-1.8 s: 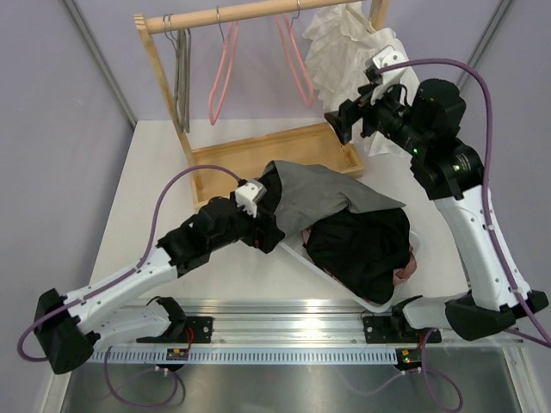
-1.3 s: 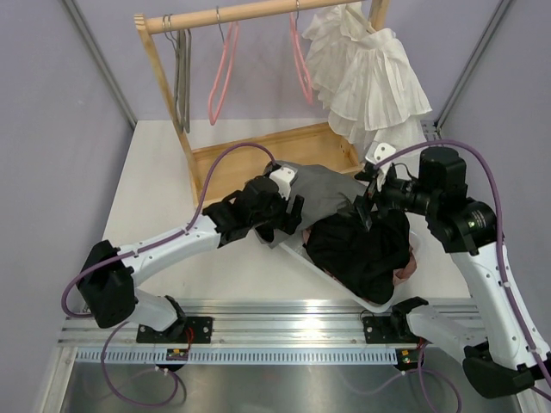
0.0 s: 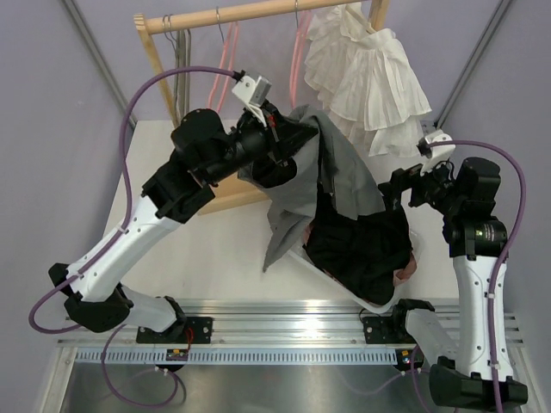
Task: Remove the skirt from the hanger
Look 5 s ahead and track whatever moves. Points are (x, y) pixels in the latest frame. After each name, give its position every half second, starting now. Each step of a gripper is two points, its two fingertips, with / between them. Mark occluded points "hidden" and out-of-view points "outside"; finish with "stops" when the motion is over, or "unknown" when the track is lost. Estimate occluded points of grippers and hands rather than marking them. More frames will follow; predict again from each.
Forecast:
grey skirt with black lining: (308, 176) (348, 181) (356, 174) (359, 177) (346, 215) (343, 226) (347, 228) (348, 230) (342, 232) (338, 233) (336, 233)
robot's left gripper: (316, 127)/(317, 127) (359, 95)/(359, 95) (382, 69)/(383, 70) (368, 111)/(368, 112) (336, 185)/(336, 185) (324, 233)/(324, 233) (361, 243)/(361, 243) (361, 252)/(363, 252) (342, 242)/(359, 252) (331, 227)/(348, 243) (286, 211)/(308, 228)
robot's right gripper: (380, 185)/(410, 170) (396, 170)/(430, 163) (407, 167)/(442, 165) (409, 169)/(445, 168) (408, 171)/(443, 169) (377, 197)/(400, 182) (385, 190)/(413, 181) (384, 191)/(410, 183) (381, 198)/(405, 187) (377, 206)/(396, 186) (355, 212)/(368, 191)

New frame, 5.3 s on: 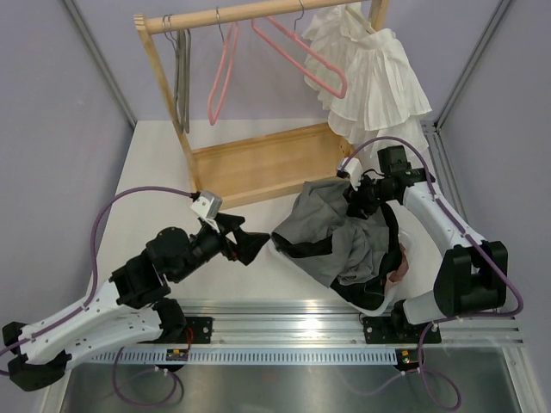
robot's right gripper: (349, 214)/(353, 205) (355, 199)/(355, 199) (351, 238)/(351, 238) (351, 256)/(351, 256) (355, 233)/(364, 220) (345, 217)/(351, 207) (338, 208)/(339, 207) (342, 233)/(343, 231) (354, 157)/(366, 142) (375, 68)/(402, 54) (376, 44)/(401, 35)

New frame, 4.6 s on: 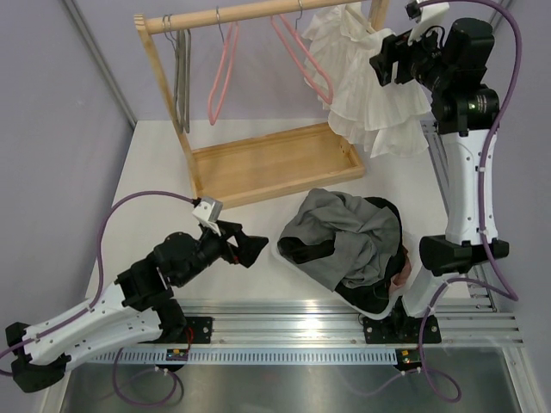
white ruffled skirt: (368, 82) (363, 80) (358, 78) (353, 77) (348, 75) (346, 74) (348, 80) (360, 123) (372, 173) (358, 209) (342, 219)
cream hanger: (363, 24) (360, 25) (356, 25) (353, 26) (351, 26) (349, 27) (354, 31) (352, 80) (354, 138) (327, 190) (304, 200)
robot's left gripper: (242, 225)/(267, 238) (241, 224)/(266, 236) (240, 224)/(266, 235) (242, 225)/(269, 236) (243, 225)/(270, 236) (242, 224)/(267, 235) (241, 224)/(267, 234) (248, 225)/(274, 235) (247, 220)/(273, 229) (237, 205)/(260, 211) (244, 208)/(263, 206)
robot's right gripper: (371, 59)/(398, 46) (373, 41)/(397, 34) (369, 46)/(387, 42) (365, 52)/(381, 49) (365, 55)/(370, 54) (362, 55)/(363, 54) (374, 54)/(375, 54) (374, 110)/(375, 109) (393, 170)/(395, 169) (371, 202)/(371, 200) (330, 224)/(330, 222)

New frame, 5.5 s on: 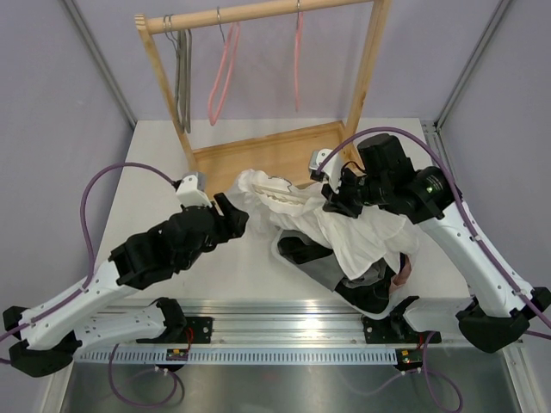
white ruffled skirt: (329, 220) (332, 225) (332, 227) (330, 229) (328, 230) (327, 231) (327, 233) (324, 229) (310, 219) (287, 201) (272, 200)
cream hanger: (287, 195) (287, 200) (285, 204) (283, 210) (278, 204) (276, 209) (278, 224) (268, 223) (251, 222) (236, 215) (230, 217)
robot's left gripper: (227, 218)/(246, 214) (238, 204)/(257, 200) (244, 197)/(244, 197) (227, 200)/(228, 200) (232, 219)/(233, 219) (213, 218)/(237, 226) (221, 206)/(242, 230) (239, 224)/(247, 238) (229, 233)/(230, 234) (217, 233)/(218, 234) (216, 237)/(217, 238)
robot's right gripper: (325, 206)/(325, 204) (323, 212)/(324, 210) (326, 216)/(327, 214) (329, 224)/(329, 222) (328, 219)/(328, 217) (310, 211)/(311, 209) (315, 219)/(315, 216) (304, 213)/(303, 211) (299, 208)/(295, 184) (306, 173)/(315, 138) (266, 198)/(276, 169)

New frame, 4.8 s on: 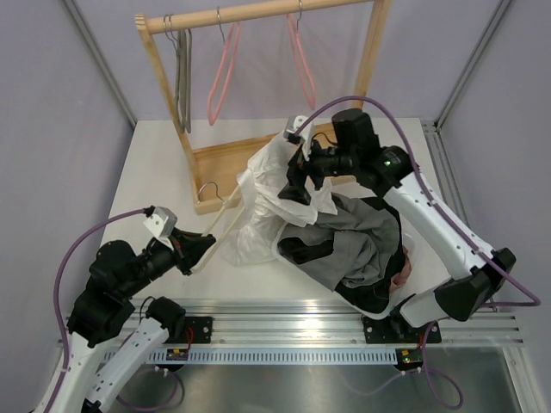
white ruffled skirt: (275, 197) (267, 204) (283, 190) (287, 196) (269, 223) (260, 225) stops
cream hanger: (230, 217) (231, 217) (231, 221) (212, 214) (204, 202) (237, 215) (260, 229) (270, 231) (268, 227) (266, 226) (277, 216)
robot's left gripper: (214, 236)/(215, 237) (217, 237)/(218, 237) (217, 245)/(218, 245) (197, 252)/(198, 253) (191, 237)/(192, 237) (214, 244)/(215, 245) (237, 252)/(237, 253) (241, 253)/(241, 254) (239, 245)/(240, 246) (237, 246)/(238, 247) (233, 233)/(239, 241)
robot's right gripper: (279, 194)/(289, 165) (270, 179)/(270, 179) (306, 122)/(306, 122) (294, 142)/(294, 142) (272, 215)/(272, 213) (292, 217)/(290, 192) (320, 196)/(315, 163) (311, 195)/(305, 169) (311, 195)/(306, 170) (310, 199)/(305, 181) (311, 201)/(311, 201)

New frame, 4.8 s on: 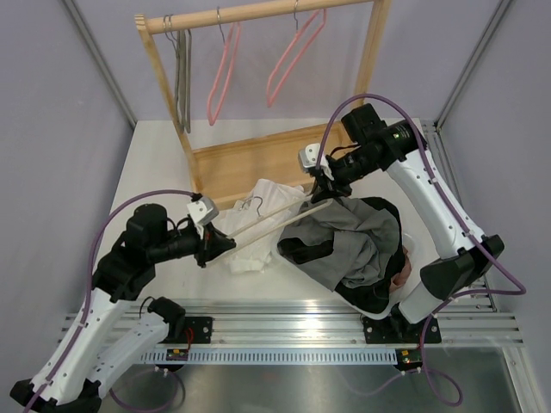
white ruffled skirt: (259, 225) (259, 225) (259, 225) (259, 225) (259, 225) (259, 225) (259, 225) (260, 225) (262, 209) (293, 209) (348, 232)
cream hanger: (267, 225) (299, 196) (332, 144) (368, 54) (357, 43) (360, 41) (364, 41) (364, 46) stops
robot's left gripper: (236, 242)/(237, 243) (203, 205)/(230, 225) (191, 210)/(220, 222) (193, 215)/(221, 225) (194, 216)/(222, 225) (211, 220)/(237, 228) (232, 230)/(259, 235) (248, 241)/(257, 243) (245, 219)/(246, 219) (294, 200)/(294, 201) (365, 244)/(365, 244)
robot's right gripper: (310, 199)/(310, 199) (330, 204)/(330, 204) (373, 167)/(373, 167) (386, 88)/(386, 88) (370, 73)/(370, 73) (352, 84)/(383, 77) (376, 106)/(414, 93) (348, 190)/(372, 172) (358, 194)/(383, 176) (378, 183)/(408, 172) (408, 170)/(442, 171)

